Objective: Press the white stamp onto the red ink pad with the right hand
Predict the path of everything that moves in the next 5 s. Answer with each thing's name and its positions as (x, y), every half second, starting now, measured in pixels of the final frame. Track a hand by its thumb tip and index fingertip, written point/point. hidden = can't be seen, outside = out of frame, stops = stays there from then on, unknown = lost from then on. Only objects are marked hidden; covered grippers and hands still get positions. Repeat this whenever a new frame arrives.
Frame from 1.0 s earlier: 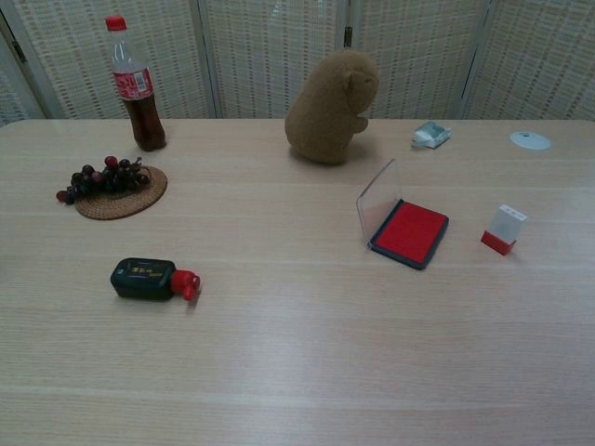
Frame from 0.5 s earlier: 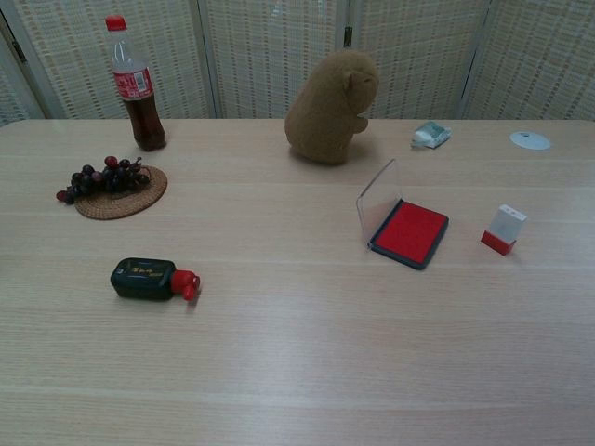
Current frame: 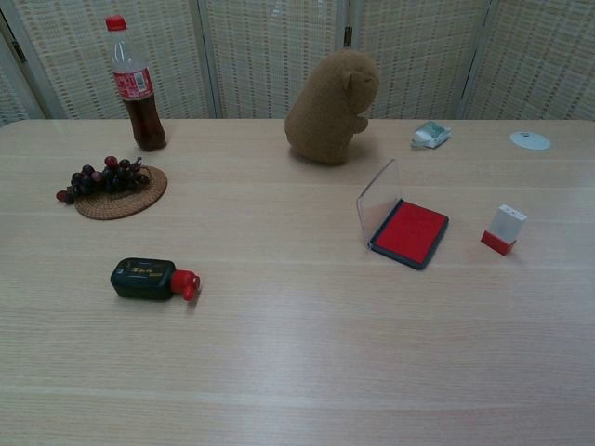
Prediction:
white stamp with red base: (504, 230) (504, 230) (504, 230) (504, 230) (504, 230) (504, 230) (504, 229) (502, 227) (500, 226) (499, 212) (474, 195)
right robot hand: outside (593, 203)/(525, 126) (568, 216)/(503, 158) (544, 229)/(484, 186) (536, 232)/(481, 199) (533, 230)/(488, 205) (522, 228)/(482, 209) (519, 223)/(486, 209) (517, 221)/(489, 209) (517, 208)/(488, 196) (492, 191)/(464, 179)

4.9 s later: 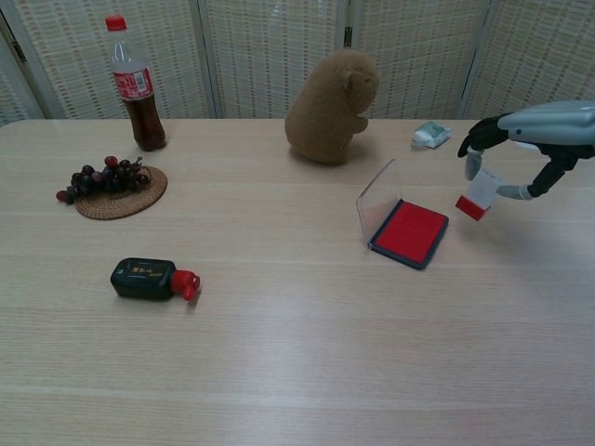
white stamp with red base: (480, 194) (440, 202) (428, 210) (426, 214) (431, 207) (485, 214) (510, 227) (506, 241) (512, 246) stops
right robot hand: (498, 190)/(470, 178) (455, 197)/(430, 186) (442, 205)/(418, 194) (439, 210)/(415, 199) (445, 201)/(420, 191) (501, 209)/(472, 197) (527, 223)/(498, 210) (523, 238)/(495, 225) (531, 245)/(492, 220) (555, 232)/(489, 167) (592, 195)/(529, 106)

